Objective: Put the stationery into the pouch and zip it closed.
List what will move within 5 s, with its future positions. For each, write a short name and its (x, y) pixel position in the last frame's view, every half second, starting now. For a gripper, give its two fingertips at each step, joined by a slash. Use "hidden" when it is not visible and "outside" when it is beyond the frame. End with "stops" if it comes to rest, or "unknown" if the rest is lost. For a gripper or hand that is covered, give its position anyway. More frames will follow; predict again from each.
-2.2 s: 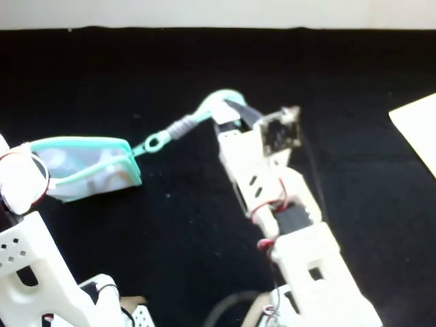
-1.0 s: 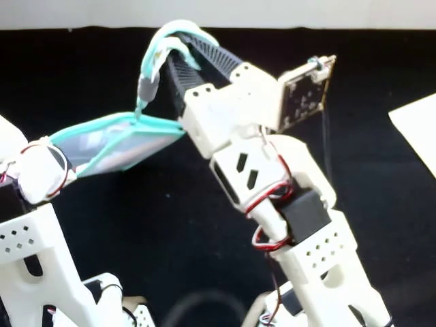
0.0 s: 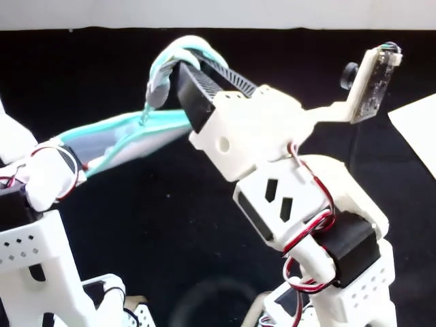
clear pouch with teal zipper: (124, 142) (147, 153) (164, 160) (169, 162) (171, 161) (175, 159) (184, 158) (187, 164) (185, 172) (180, 177) (182, 175)
left gripper: (74, 157)/(71, 151) (94, 154)/(91, 146) (102, 152)/(98, 141) (123, 182)/(119, 171) (140, 208)/(136, 202) (140, 189)/(137, 183) (162, 155)/(159, 149) (182, 147)/(178, 141) (185, 160)/(181, 153) (171, 187)/(168, 179) (184, 211)/(182, 205)
right gripper: (178, 59)/(187, 50) (186, 74)/(195, 67) (191, 81)/(200, 74) (198, 82)/(207, 76) (203, 80)/(213, 74) (203, 83)/(213, 77) (197, 90)/(207, 84) (189, 99)/(198, 93) (184, 106)/(193, 100) stops

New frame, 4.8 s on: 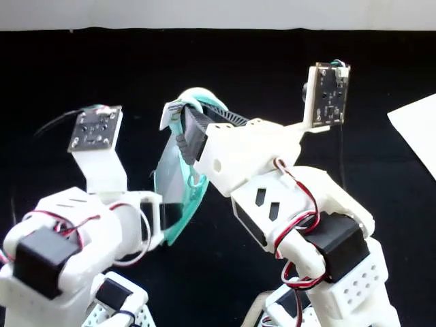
clear pouch with teal zipper: (183, 176) (181, 174) (181, 169) (182, 168) (182, 167) (178, 166) (166, 165) (159, 182) (148, 186) (143, 190) (144, 190)
left gripper: (183, 210)/(181, 203) (186, 212)/(183, 208) (207, 205)/(170, 180) (224, 188)/(171, 153) (211, 166)/(170, 146) (197, 161)/(172, 148) (169, 168)/(158, 163) (148, 191)/(138, 189) (138, 194)/(125, 190) (134, 198)/(120, 193) (134, 197)/(120, 192)
right gripper: (184, 106)/(193, 99) (190, 102)/(200, 95) (189, 99)/(199, 93) (189, 99)/(199, 92) (190, 98)/(199, 92) (193, 97)/(203, 91) (207, 97)/(216, 91) (218, 96)/(228, 91) (226, 108)/(235, 103) (236, 123)/(244, 118) (249, 104)/(257, 100)

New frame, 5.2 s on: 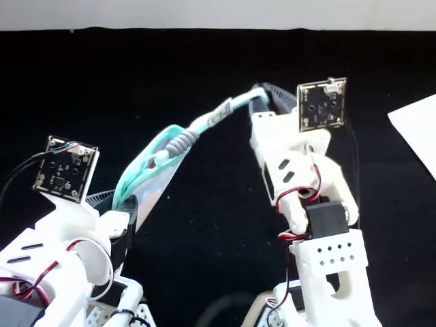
clear pouch with teal zipper: (144, 189) (147, 193) (170, 205) (183, 206) (174, 193) (166, 182) (162, 178) (153, 174) (150, 168) (150, 165) (142, 167)
left gripper: (134, 196)/(120, 190) (136, 199)/(122, 193) (113, 207)/(104, 203) (103, 209)/(97, 206) (110, 208)/(98, 206) (137, 207)/(103, 203) (162, 203)/(116, 194) (160, 192)/(122, 180) (141, 177)/(119, 168) (134, 171)/(122, 166) (126, 175)/(114, 171)
right gripper: (255, 87)/(263, 83) (261, 109)/(268, 105) (280, 138)/(287, 135) (283, 100)/(291, 95) (261, 30)/(269, 25) (213, 2)/(221, 0) (116, 20)/(124, 13) (25, 58)/(32, 44) (8, 76)/(14, 60) (57, 37)/(65, 26) (126, 0)/(136, 0)

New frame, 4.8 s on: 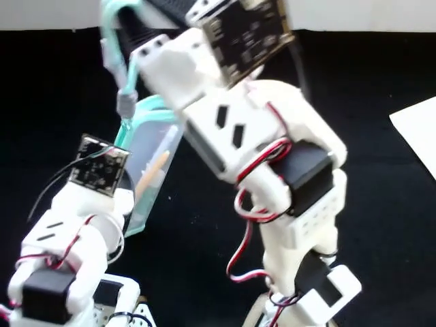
clear pouch with teal zipper: (142, 165) (141, 171) (139, 177) (137, 183) (131, 191) (135, 194) (142, 196) (142, 196) (140, 199) (125, 195) (100, 192)
left gripper: (128, 170)/(117, 166) (122, 181)/(110, 178) (115, 192)/(104, 189) (109, 202)/(97, 200) (105, 212)/(93, 210) (113, 202)/(89, 198) (125, 185)/(84, 178) (141, 177)/(104, 167) (151, 177)/(116, 166) (129, 164)/(117, 161) (86, 182)/(68, 181)
right gripper: (112, 0)/(122, 0) (146, 0)/(157, 0) (181, 0)/(192, 0) (215, 0)/(227, 0) (122, 0)/(134, 0) (81, 3)/(92, 0) (59, 7)/(69, 0) (59, 7)/(69, 0) (35, 31)/(42, 10) (34, 32)/(41, 12) (163, 3)/(174, 0)

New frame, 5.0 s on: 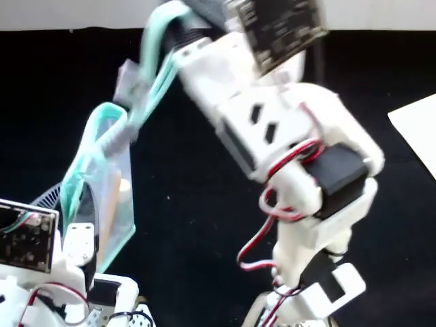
clear pouch with teal zipper: (100, 192) (113, 194) (125, 198) (138, 195) (151, 193) (156, 186) (156, 176) (148, 173) stops
left gripper: (86, 182)/(68, 181) (102, 193)/(83, 189) (105, 200)/(83, 197) (131, 187)/(112, 183) (157, 174)/(140, 170) (153, 180)/(135, 175) (130, 198)/(109, 194) (106, 225)/(96, 222) (82, 200)/(76, 197) (80, 229)/(74, 225) (88, 242)/(83, 238)
right gripper: (163, 3)/(174, 0) (237, 2)/(246, 1) (281, 18)/(290, 13) (268, 49)/(276, 44) (254, 80)/(262, 75) (247, 115)/(257, 110) (245, 152)/(257, 147) (245, 179)/(255, 175) (276, 181)/(284, 177) (288, 208)/(296, 204) (294, 224)/(301, 221)

